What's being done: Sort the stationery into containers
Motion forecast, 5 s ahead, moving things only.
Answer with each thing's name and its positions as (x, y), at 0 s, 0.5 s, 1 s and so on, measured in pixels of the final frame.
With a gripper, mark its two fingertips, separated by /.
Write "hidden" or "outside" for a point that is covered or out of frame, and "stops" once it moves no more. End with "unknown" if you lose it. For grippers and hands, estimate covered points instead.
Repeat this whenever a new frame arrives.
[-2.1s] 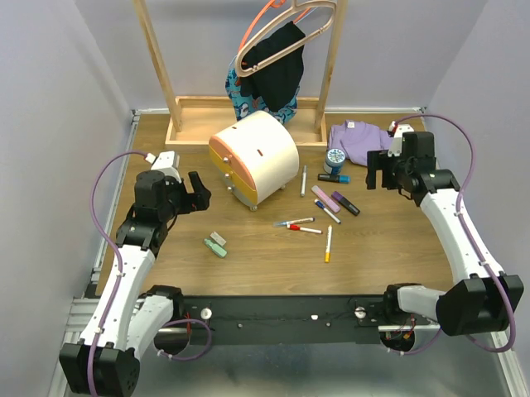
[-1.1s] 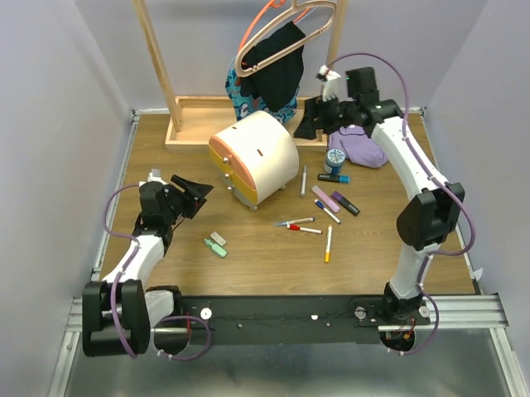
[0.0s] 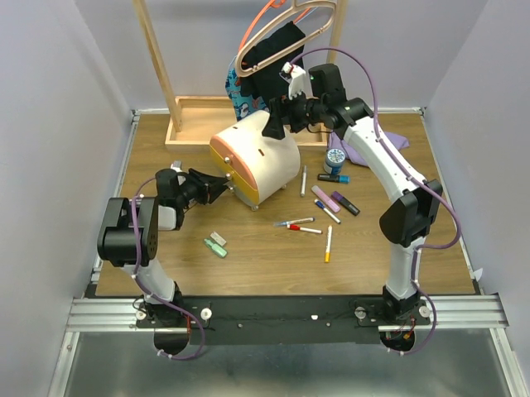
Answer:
grey-green drawer: (238, 189) (238, 189) (238, 189) (238, 188) (231, 186) (225, 190) stops
robot's left gripper: (226, 185)/(227, 179) (227, 193)/(228, 186) (232, 192)/(233, 186) (233, 189)/(234, 185) (221, 193)/(222, 190) (211, 205)/(213, 202) (197, 215)/(206, 202) (198, 189)/(209, 198) (206, 243)/(202, 256) (217, 245)/(213, 254) (221, 248)/(216, 255)
robot's right gripper: (262, 134)/(280, 123) (259, 135)/(276, 124) (257, 135)/(275, 124) (254, 138)/(271, 125) (255, 136)/(273, 122) (255, 136)/(273, 121) (261, 140)/(279, 125) (279, 148)/(298, 130) (291, 160)/(309, 139) (300, 170)/(317, 148) (301, 170)/(319, 148)

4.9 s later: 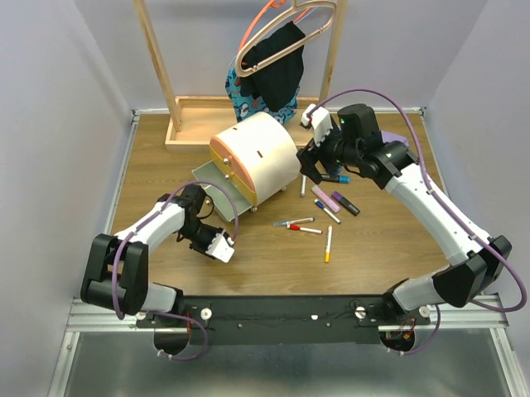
robot's left gripper: (221, 247)/(217, 255) (221, 250)/(216, 257) (217, 245)/(213, 251) (227, 207)/(225, 214) (229, 187)/(225, 206) (221, 203)/(216, 224) (220, 240)/(213, 254) (221, 235)/(216, 247) (220, 236)/(215, 245) (218, 240)/(215, 245) (215, 235)/(213, 239)

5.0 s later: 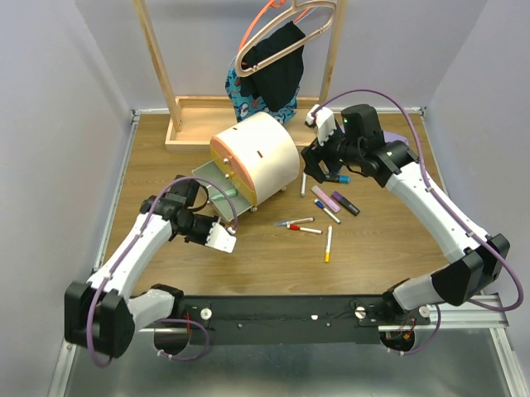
grey-green drawer: (223, 191) (223, 191) (223, 191) (223, 191) (223, 191) (223, 191) (223, 191) (223, 191) (225, 190) (229, 188) (234, 188)
robot's left gripper: (215, 235)/(213, 239) (220, 188)/(222, 191) (219, 193)/(221, 195) (207, 183)/(219, 190) (200, 212)/(200, 212) (201, 202)/(201, 202) (201, 201)/(201, 201) (207, 201)/(207, 201) (210, 195)/(210, 195) (219, 190)/(219, 190) (225, 180)/(225, 180)
robot's right gripper: (305, 170)/(322, 150) (298, 160)/(315, 142) (298, 160)/(315, 142) (297, 160)/(314, 142) (284, 137)/(295, 127) (274, 137)/(275, 136) (271, 140)/(272, 139) (270, 142)/(271, 141) (267, 143)/(267, 142) stops

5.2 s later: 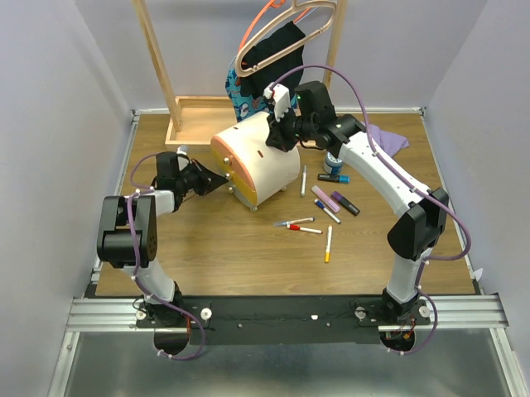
cream rounded drawer cabinet: (255, 159) (255, 159) (255, 159) (255, 159) (255, 159) (255, 159) (250, 160) (244, 160) stops
yellow drawer: (234, 175) (234, 175) (234, 175) (234, 175) (234, 175) (230, 177) (224, 181) (218, 186) stops
robot's left gripper: (227, 179)/(227, 179) (216, 178)/(220, 169) (221, 176)/(222, 169) (225, 177)/(227, 171) (227, 176)/(228, 172) (222, 178)/(223, 174) (211, 187)/(212, 184) (205, 198)/(206, 195) (203, 200)/(205, 192) (204, 197)/(205, 191) (195, 187)/(201, 185)
robot's right gripper: (266, 143)/(266, 143) (267, 144)/(268, 144) (268, 145)/(269, 144) (268, 145)/(269, 144) (268, 145)/(269, 144) (268, 145)/(269, 144) (268, 144)/(269, 144) (270, 149)/(270, 148) (273, 152)/(273, 152) (273, 153)/(274, 152) (303, 166)/(305, 164)

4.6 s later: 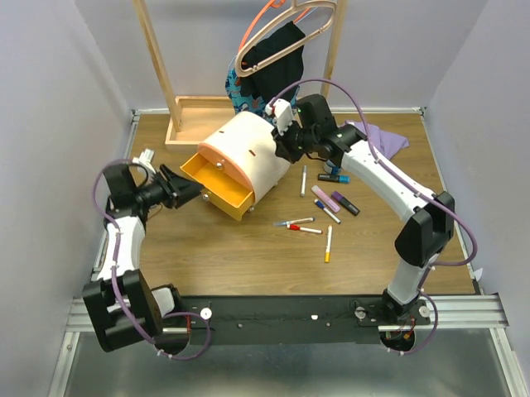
blue and white round jar: (335, 160) hidden hidden (335, 160) (335, 160) (334, 161) (334, 162) (330, 160) (287, 157) (241, 178) (231, 185)
robot's left gripper: (200, 190)/(203, 185) (195, 192)/(202, 190) (176, 173)/(194, 173) (163, 153)/(182, 152) (158, 155)/(178, 153) (156, 160)/(176, 157) (156, 160)/(175, 157) (160, 164)/(178, 159) (157, 169)/(176, 165) (153, 170)/(173, 164) (156, 175)/(174, 167)
robot's right gripper: (276, 154)/(277, 153) (310, 169)/(315, 165) (339, 173)/(358, 165) (337, 169)/(352, 160) (331, 151)/(345, 142) (326, 161)/(339, 150) (325, 162)/(337, 153) (324, 159)/(336, 146) (287, 161)/(296, 140) (226, 188)/(232, 165) (225, 186)/(232, 164)

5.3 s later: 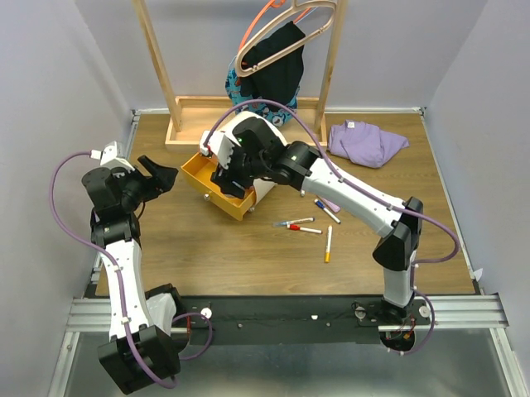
robot's left gripper: (157, 176)/(175, 169) (158, 179)/(176, 171) (159, 177)/(176, 169) (160, 176)/(177, 168) (161, 177)/(178, 169) (162, 175)/(178, 167) (162, 175)/(178, 166) (181, 190)/(187, 187) (203, 195)/(203, 195) (212, 197)/(212, 197) (220, 192)/(220, 192)
robot's right gripper: (223, 188)/(230, 167) (221, 188)/(229, 167) (220, 191)/(228, 171) (220, 189)/(229, 170) (219, 190)/(229, 171) (219, 189)/(232, 168) (219, 187)/(232, 166) (230, 149)/(230, 149) (251, 120)/(251, 120) (247, 124)/(247, 124) (243, 128)/(243, 128)

